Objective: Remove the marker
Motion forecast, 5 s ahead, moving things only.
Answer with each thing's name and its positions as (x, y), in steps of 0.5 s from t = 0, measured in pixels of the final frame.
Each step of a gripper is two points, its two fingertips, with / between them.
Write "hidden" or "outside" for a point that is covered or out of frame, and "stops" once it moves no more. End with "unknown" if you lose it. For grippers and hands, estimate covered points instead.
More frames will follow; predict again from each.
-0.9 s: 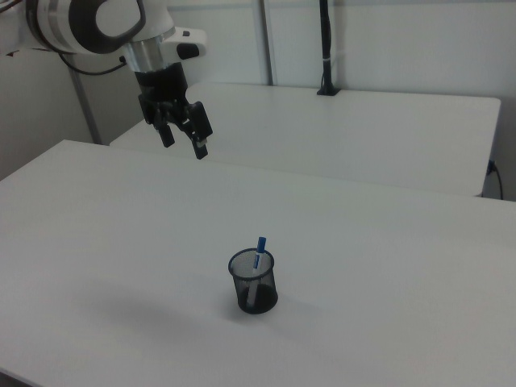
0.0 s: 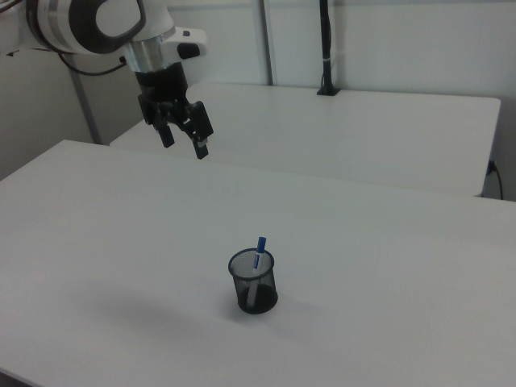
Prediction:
blue and white marker: (256, 272) (256, 272) (256, 272) (256, 272) (256, 272) (255, 259) (254, 244) (250, 229) (211, 224) (171, 218) (160, 232)
gripper: (203, 156)/(172, 146) (226, 171)/(184, 170) (254, 217)/(213, 217) (271, 241)/(234, 240) (277, 242)/(244, 238) (271, 246)/(262, 244) (271, 240)/(265, 239) (266, 199)/(260, 198) (232, 153)/(226, 151) (193, 188)/(188, 185) (171, 232)/(166, 230)

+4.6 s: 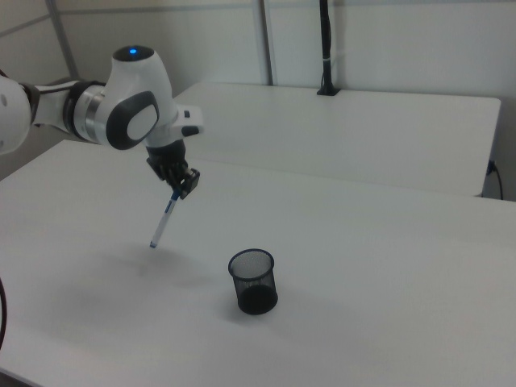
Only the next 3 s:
blue and white marker: (165, 217) (159, 235) (154, 254) (150, 265) stops
gripper: (186, 197)/(181, 195) (170, 236)/(165, 234) (172, 246)/(168, 245) (179, 246)/(160, 238) (185, 222)/(159, 211) (183, 182)/(156, 171) (178, 174)/(152, 161)

